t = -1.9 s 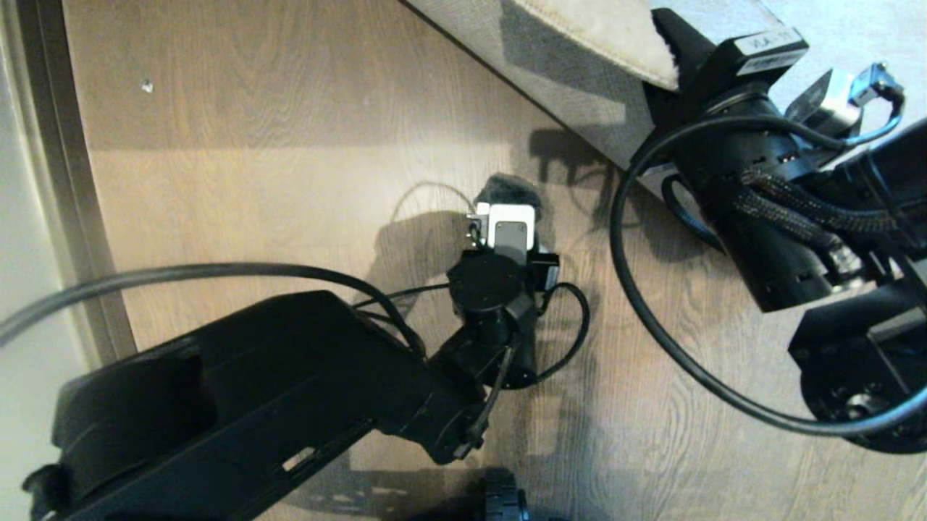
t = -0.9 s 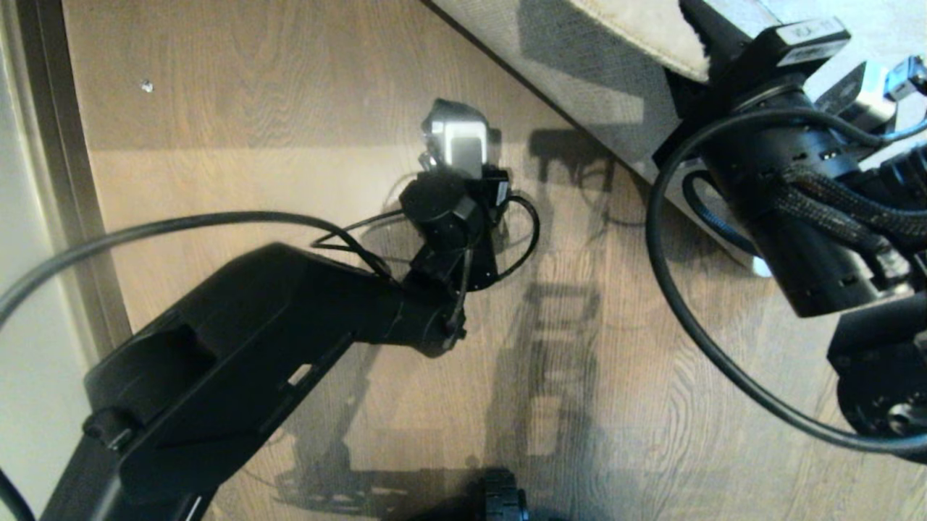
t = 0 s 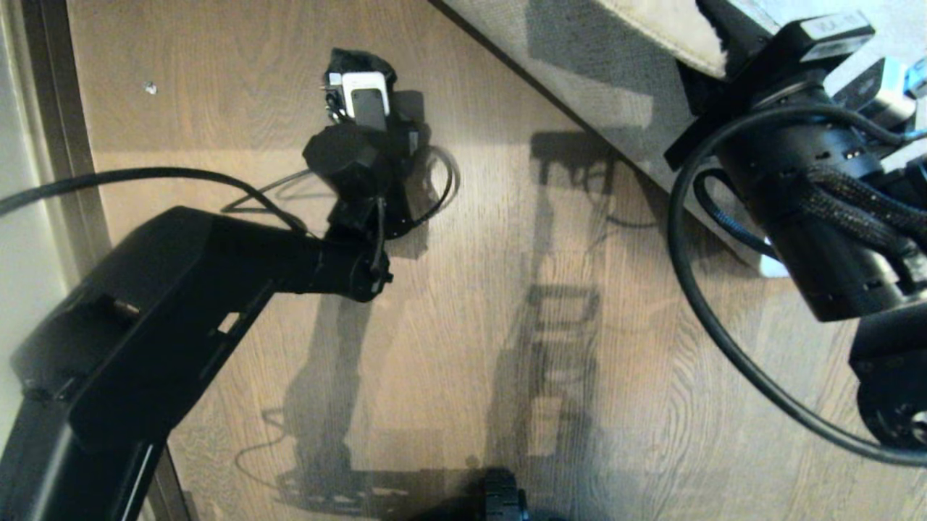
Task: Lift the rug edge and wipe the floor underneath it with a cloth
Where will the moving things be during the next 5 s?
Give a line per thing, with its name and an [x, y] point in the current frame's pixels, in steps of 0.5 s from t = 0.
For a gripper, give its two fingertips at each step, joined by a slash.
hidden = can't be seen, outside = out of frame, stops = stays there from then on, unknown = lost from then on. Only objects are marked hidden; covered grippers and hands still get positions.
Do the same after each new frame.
dark gray cloth: [359, 85] [411, 100] [454, 110] [470, 133] [478, 154] [447, 158] [367, 121] [345, 114] [461, 126] [507, 146] [489, 160]
robot's left gripper: [363, 118]/[369, 118] [419, 117]/[425, 116] [466, 125]/[472, 124] [483, 149]/[489, 149] [488, 166]/[495, 166] [452, 169]/[458, 169] [375, 137]/[381, 136] [347, 122]/[353, 121] [467, 132]/[474, 131] [521, 162]/[528, 162] [491, 173]/[497, 173]
robot's right gripper: outside/[690, 10] outside/[694, 7] outside/[695, 5] outside/[694, 7] outside/[692, 12] outside/[688, 18] outside/[690, 20] [708, 7]/[693, 29] [709, 5]/[694, 28] outside/[697, 20] outside/[696, 20]

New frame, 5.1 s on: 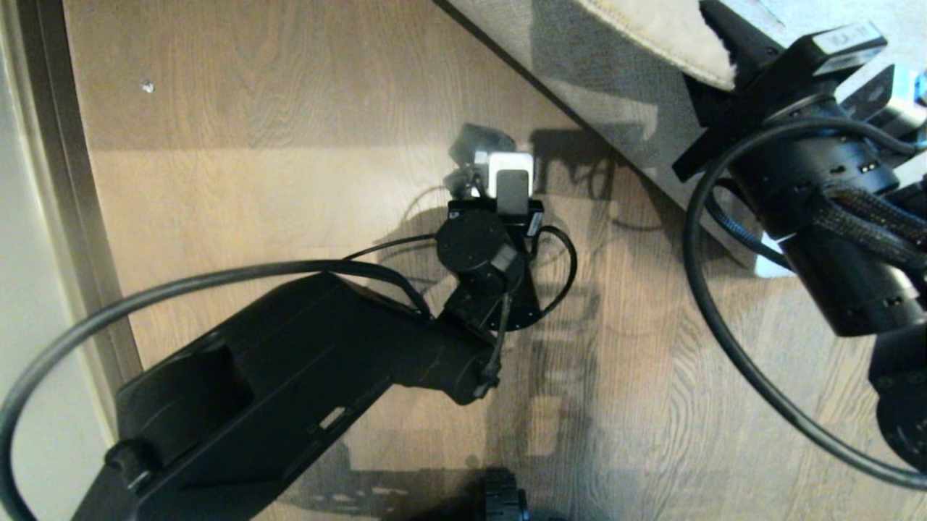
dark gray cloth: [484, 164] [387, 127] [327, 85] [433, 95] [467, 134] [502, 174] [433, 153] [335, 100] [414, 94] [513, 155] [527, 179]
robot's left gripper: [488, 173]/[494, 173] [385, 138]/[391, 138] [314, 95]/[320, 94] [463, 118]/[470, 118] [510, 171]/[516, 171] [510, 186]/[516, 187] [435, 161]/[441, 161] [343, 111]/[350, 111] [415, 101]/[422, 101] [525, 164]/[532, 164] [542, 191]/[549, 192]
robot's right gripper: outside/[696, 20] outside/[695, 21] outside/[697, 15] outside/[704, 8] outside/[711, 1] outside outside outside outside outside outside

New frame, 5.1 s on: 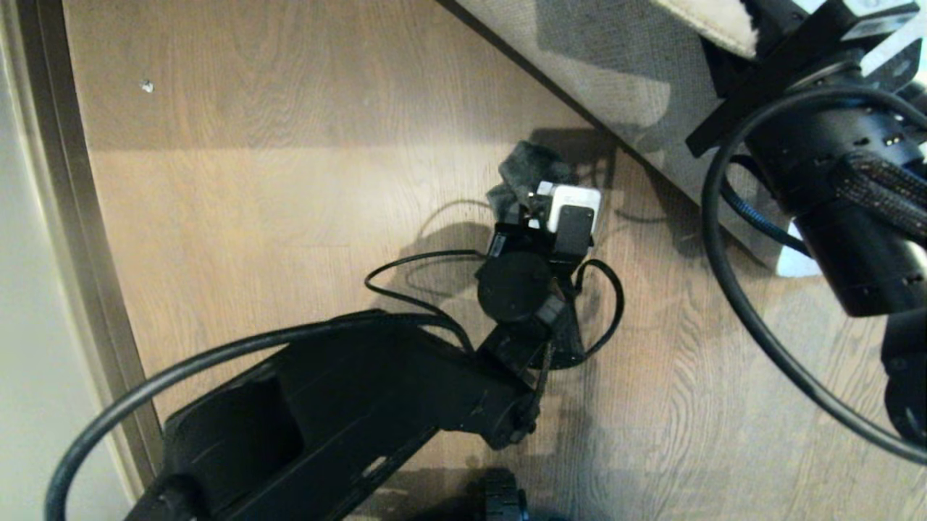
dark gray cloth: [529, 185] [505, 186] [471, 149] [374, 91] [290, 46] [218, 18] [156, 40] [134, 124] [123, 249] [117, 372] [90, 486]
robot's left gripper: [537, 193]/[543, 194] [510, 194]/[515, 195] [464, 159]/[470, 159] [370, 104]/[376, 104] [303, 61]/[309, 60] [227, 23]/[234, 22] [170, 57]/[178, 56] [144, 126]/[152, 126] [139, 242]/[147, 243] [137, 360]/[145, 360] [111, 506]/[120, 508]

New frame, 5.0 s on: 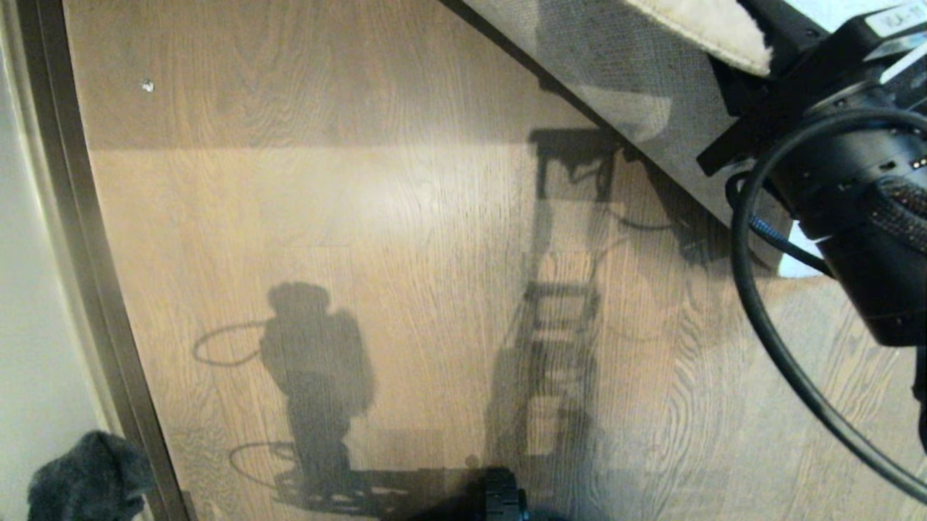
dark gray cloth: [90, 486] [72, 508] [45, 508] [38, 508] stops
beige and gray rug: [726, 90] [726, 90] [726, 90] [723, 91] [718, 93] [703, 101] [662, 125] [642, 137] stops
robot's left gripper: [111, 506]/[120, 508] outside outside stops
robot's right gripper: outside outside outside outside/[734, 17] [726, 32]/[711, 54] [680, 83]/[670, 101] [664, 98]/[637, 158] [607, 172]/[598, 232] [568, 245]/[570, 253] [563, 246]/[563, 247] [545, 259]/[546, 260]

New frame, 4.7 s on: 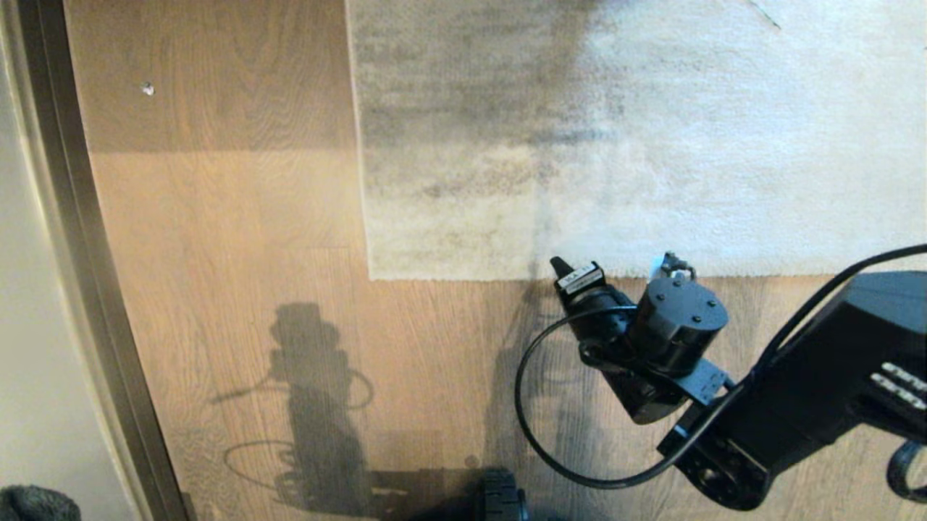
robot's right gripper: [555, 255]/[555, 256] [540, 263]/[540, 264] [541, 264]/[542, 265] [566, 228]/[566, 229] [559, 230]/[559, 231] [568, 216]/[568, 217] [602, 229]/[603, 230] [692, 325]/[693, 325] [866, 303]/[868, 303] outside outside

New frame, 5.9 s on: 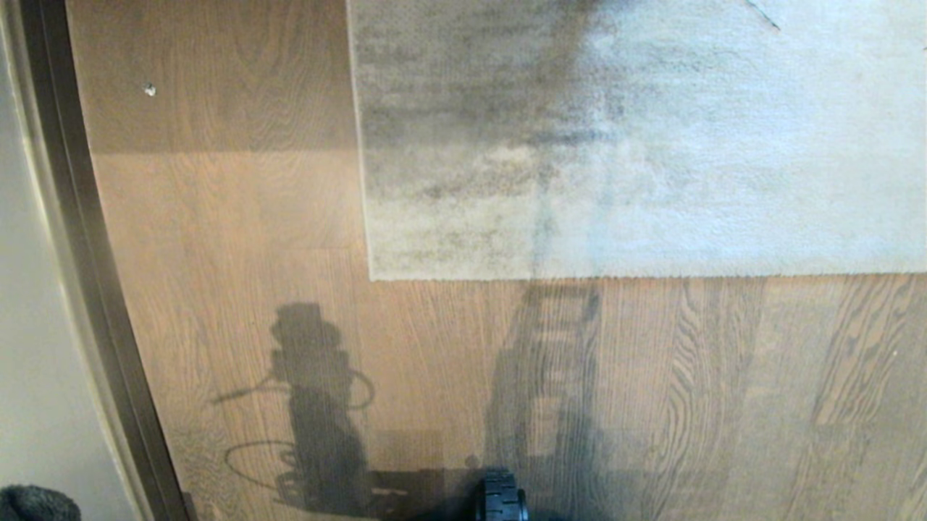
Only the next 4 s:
dark gray cloth: [38, 508] [38, 508] [38, 508] [38, 508] [38, 508] [38, 508] [35, 507] [21, 482] [60, 399]
robot's left gripper: outside outside outside outside outside outside outside [20, 520]/outside [72, 377]/[81, 377]

